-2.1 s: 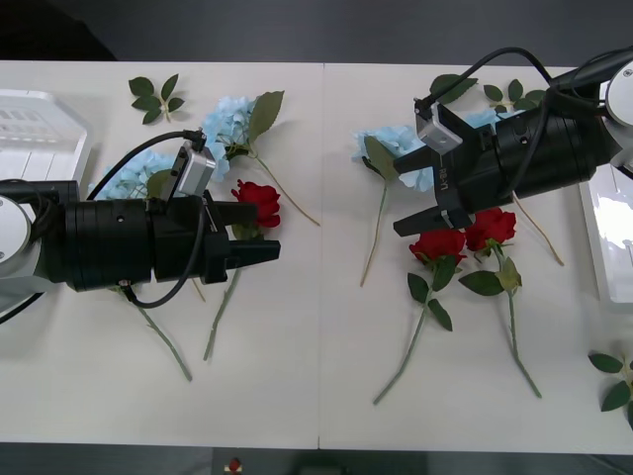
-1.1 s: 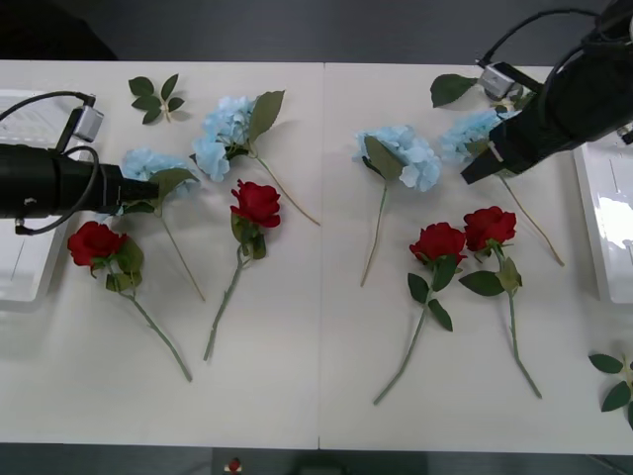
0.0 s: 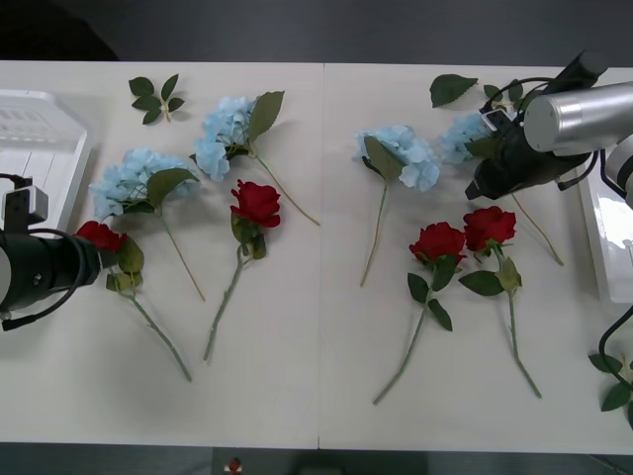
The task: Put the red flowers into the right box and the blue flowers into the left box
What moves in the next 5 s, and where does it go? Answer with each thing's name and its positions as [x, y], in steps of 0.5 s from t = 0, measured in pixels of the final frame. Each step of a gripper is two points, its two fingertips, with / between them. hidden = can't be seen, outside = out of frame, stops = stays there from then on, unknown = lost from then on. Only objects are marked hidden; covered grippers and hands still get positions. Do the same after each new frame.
red rose: [123, 287] [123, 287] [128, 286] [112, 260] [52, 200] [47, 169] [167, 167] [278, 169] [314, 135] [321, 129] [321, 129]
blue hydrangea: [493, 166] [490, 166] [489, 140] [472, 91] [417, 65] [400, 62] [431, 83] [473, 121] [475, 152] stops
robot's left gripper: [110, 260]/[50, 275] [159, 262]/[106, 274] [156, 265]/[116, 276] [138, 264]/[137, 264] [90, 205]/[89, 205] [15, 144]/[15, 144] [183, 149]/[183, 149] [302, 142]/[302, 142] [331, 101]/[331, 101] stops
robot's right gripper: [471, 194]/[514, 179] [493, 190]/[499, 187] [490, 174]/[490, 174] [467, 107]/[467, 107] [389, 78]/[388, 78] [370, 87]/[370, 87] [411, 111]/[412, 111] [487, 151]/[487, 151] [485, 175]/[500, 164] [482, 159]/[493, 141] [444, 197]/[442, 172]

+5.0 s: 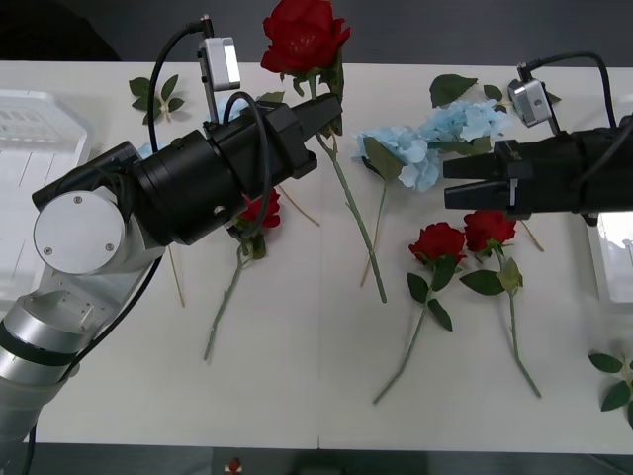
red rose: [321, 129] [321, 129] [321, 129] [318, 127] [342, 120] [453, 106] [564, 92] [629, 96] [625, 128] [620, 160] [619, 172]
robot's left gripper: [335, 99]/[334, 99] [335, 99]/[334, 99] [335, 99]/[334, 99] [335, 99]/[334, 99] [341, 100]/[328, 99] [270, 163]/[249, 154] [129, 238]/[110, 235] [148, 217]/[112, 226] [181, 210]/[137, 217] [177, 207]/[134, 219] [177, 213]/[167, 216]
robot's right gripper: [444, 197]/[442, 172] [401, 257]/[393, 232] [336, 243]/[341, 214] [308, 225]/[310, 217] [310, 217]/[310, 217] [376, 204]/[376, 204] [591, 173]/[592, 173] outside outside outside [576, 175]/[621, 154]

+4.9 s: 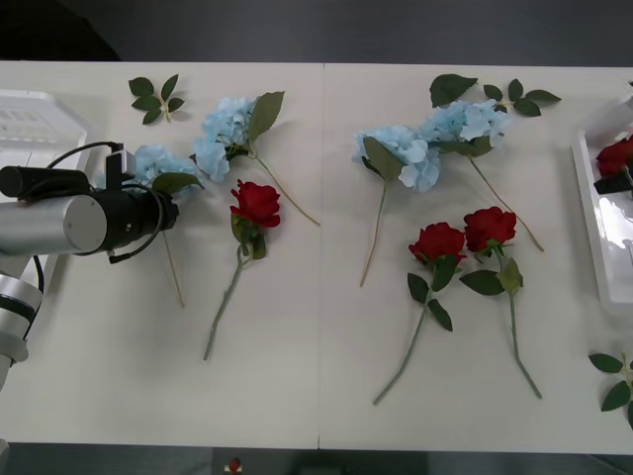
blue hydrangea: [473, 156] [473, 156] [473, 156] [473, 155] [474, 154] [449, 118] [408, 60] [349, 24] [282, 19] [261, 16] [260, 17]
blue hydrangea: [152, 204] [129, 181] [6, 99] [6, 146] [6, 194] hidden hidden hidden [7, 213] stops
robot's left gripper: [176, 210]/[158, 214] [140, 193]/[139, 194] outside outside outside outside [106, 169]/[76, 166] [252, 210]/[227, 195] [324, 207]/[289, 174] [330, 162]/[308, 144] [318, 146]/[318, 146]
robot's right gripper: [600, 186]/outside [484, 171]/[526, 151] [461, 186]/[503, 170] [469, 191]/[492, 183] [477, 182]/[478, 182] [501, 127]/[501, 127] [451, 50]/[451, 50] [330, 42]/[330, 42] [256, 39]/[256, 39] [248, 39]/[248, 39] [250, 41]/[250, 41]

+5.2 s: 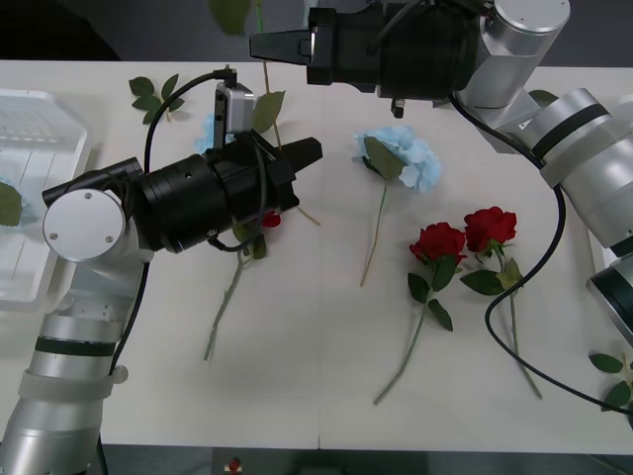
red rose: [500, 282] [500, 282] [500, 282] [500, 282] [500, 282] [500, 282] [500, 282] [498, 281] [501, 255] hidden hidden
blue hydrangea: [259, 18] [205, 27] [48, 30] hidden hidden [14, 170] stops
robot's left gripper: [318, 145]/[318, 145] [266, 150]/[266, 150] [70, 156]/[69, 156] outside outside outside outside [97, 199]/[63, 184] [195, 196]/[150, 191] [226, 155]/[183, 172] [260, 140]/[222, 165]
robot's right gripper: [249, 41]/[251, 42] [267, 42]/[284, 43] [348, 119]/[364, 101] [421, 217]/[456, 203] [505, 264]/[555, 244] [482, 285]/[528, 261] [473, 294]/[517, 272] [494, 286]/[503, 281] [488, 267]/[489, 267] [611, 164]/[612, 164] outside

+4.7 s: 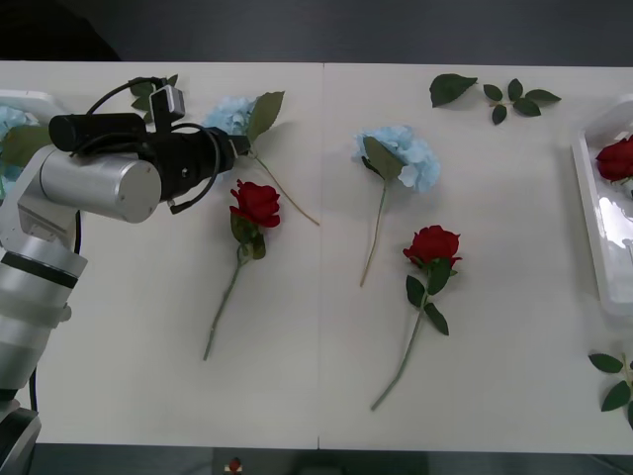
red rose: [423, 298] [423, 298] [423, 298] [423, 298] [423, 298] [423, 298] [423, 298] [423, 298] [423, 297] [428, 288] [469, 248]
blue hydrangea: [247, 147] [247, 147] [247, 141] [249, 136] [255, 133] [249, 143] [219, 180] [223, 185] [223, 185] [221, 185] [213, 182]
robot's left gripper: [244, 143]/[202, 160] [266, 145]/[230, 170] [257, 140]/[221, 166] [251, 132]/[224, 150] [238, 142]/[237, 142] [247, 152]/[246, 153] [213, 166]/[201, 173] [231, 155]/[190, 182] [231, 121]/[206, 174] [254, 138]/[243, 191] [240, 139]/[230, 189]
robot's right gripper: outside outside outside [628, 167]/outside [518, 130]/[567, 156] [435, 197]/[487, 233] [418, 280]/[475, 300] [394, 286]/[446, 305] [397, 282]/[433, 296] [418, 286]/[424, 288] [427, 275]/[427, 275]

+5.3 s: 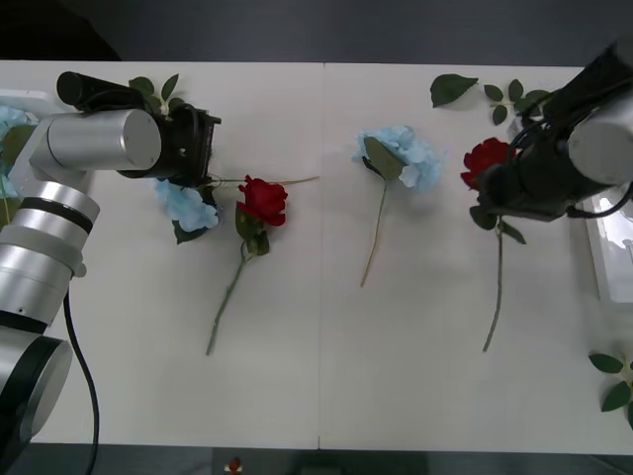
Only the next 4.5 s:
blue hydrangea: [208, 180] [201, 181] [194, 182] [188, 179] stops
robot's left gripper: [217, 124]/[209, 174] [229, 151]/[211, 195] [224, 155]/[209, 191] [211, 176]/[211, 177] [225, 162]/[225, 162] [213, 148]/[207, 158] [194, 142]/[150, 163] [178, 145]/[152, 190] [164, 147]/[155, 198] [130, 124]/[127, 176]
robot's right gripper: [498, 206]/[499, 206] outside outside outside [610, 154]/outside [503, 136]/[561, 150] [391, 170]/[447, 191] [347, 185]/[397, 202] [366, 192]/[415, 197] [364, 200]/[410, 207]

